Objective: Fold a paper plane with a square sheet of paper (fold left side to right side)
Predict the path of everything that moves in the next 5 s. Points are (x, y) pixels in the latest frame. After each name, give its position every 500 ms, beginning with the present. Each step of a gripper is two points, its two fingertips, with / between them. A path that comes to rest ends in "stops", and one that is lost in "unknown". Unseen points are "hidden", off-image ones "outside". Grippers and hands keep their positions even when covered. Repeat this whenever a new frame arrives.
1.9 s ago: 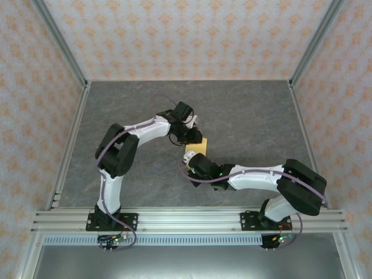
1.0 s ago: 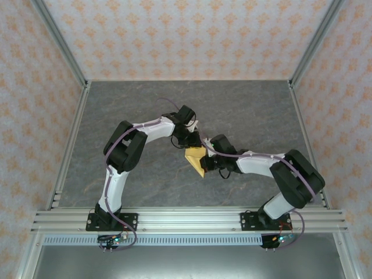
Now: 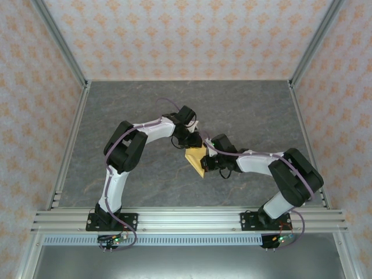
robot's left gripper: (198, 148)/(200, 148) (198, 148)/(200, 148) (198, 148)/(200, 148) (195, 145)/(200, 144) (188, 141)/(189, 141) (196, 157)/(197, 157) (194, 162)/(194, 162) stops
robot's right gripper: (202, 164)/(202, 164) (203, 164)/(203, 163) (203, 164)/(203, 164) (203, 164)/(203, 164) (202, 164)/(202, 164) (202, 164)/(202, 164) (202, 164)/(202, 164) (202, 163)/(206, 163) (197, 162)/(200, 163) (195, 172)/(199, 172) (196, 173)/(200, 173)

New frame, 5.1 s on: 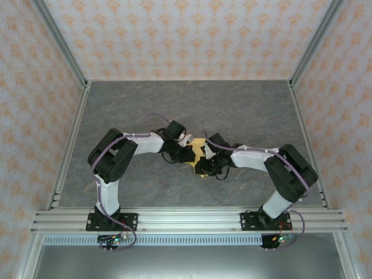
robot's left gripper: (194, 162)/(194, 162) (194, 162)/(194, 162) (194, 162)/(194, 162) (193, 161)/(194, 161) (197, 165)/(197, 165) (198, 167)/(198, 167) (197, 168)/(197, 168) (194, 164)/(194, 164) (187, 157)/(187, 157) (181, 150)/(181, 150) (188, 151)/(188, 151)
robot's right gripper: (196, 173)/(200, 173) (203, 178)/(203, 178) (200, 169)/(201, 169) (202, 172)/(202, 172) (202, 172)/(202, 173) (202, 173)/(202, 173) (202, 173)/(202, 173) (202, 172)/(202, 172) stops

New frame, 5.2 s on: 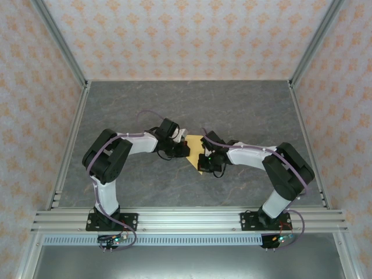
robot's left gripper: (190, 155)/(190, 155) (191, 154)/(191, 154) (188, 152)/(190, 152) (175, 150)/(183, 147) (177, 152)/(185, 149) (186, 152)/(193, 149) (193, 147)/(197, 145) (193, 146)/(197, 144) (193, 144)/(197, 142) (192, 144)/(198, 141) (182, 134)/(189, 131)
robot's right gripper: (201, 170)/(201, 170) (203, 173)/(204, 173) (210, 168)/(213, 169) (200, 154)/(208, 154) (203, 154)/(204, 154) (204, 154)/(205, 154) (204, 148)/(212, 147) (195, 162)/(203, 159) (194, 162)/(203, 160) (198, 163)/(202, 162) (199, 164)/(201, 164)

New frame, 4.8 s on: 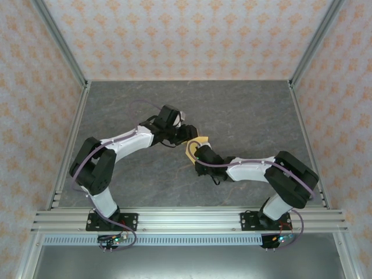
robot's left gripper: (189, 139)/(197, 136) (180, 143)/(186, 140) (192, 152)/(198, 150) (194, 152)/(200, 150) stops
robot's right gripper: (199, 164)/(201, 163) (201, 163)/(202, 163) (201, 165)/(202, 165) (200, 165)/(202, 165) (201, 159)/(207, 159) (206, 152)/(209, 154) (203, 153)/(205, 155) (202, 152)/(203, 154) (202, 153)/(202, 153) (205, 154)/(206, 154) (207, 154)/(207, 154)

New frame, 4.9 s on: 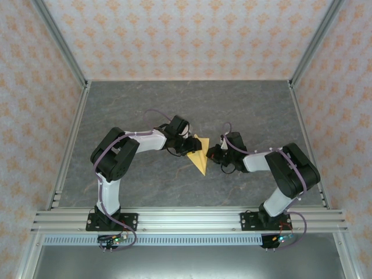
robot's left gripper: (195, 152)/(201, 150) (195, 152)/(201, 150) (195, 152)/(201, 150) (195, 152)/(201, 150) (195, 147)/(200, 145) (203, 147)/(207, 146) (202, 150)/(206, 149) stops
robot's right gripper: (206, 154)/(207, 154) (207, 154)/(207, 154) (207, 154)/(207, 155) (207, 155)/(207, 155) (207, 155)/(207, 155) (207, 155)/(207, 155) (207, 155)/(208, 155) (207, 155)/(208, 155) (208, 148)/(211, 150) (197, 161)/(199, 162) (198, 164)/(201, 165)

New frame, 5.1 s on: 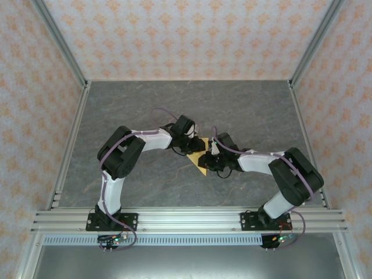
robot's right gripper: (198, 164)/(201, 165) (199, 166)/(201, 166) (199, 167)/(201, 168) (201, 170)/(203, 170) (203, 172)/(205, 172) (205, 175)/(207, 175) (209, 164)/(210, 165) (203, 164)/(204, 164) (204, 167)/(204, 167) stops

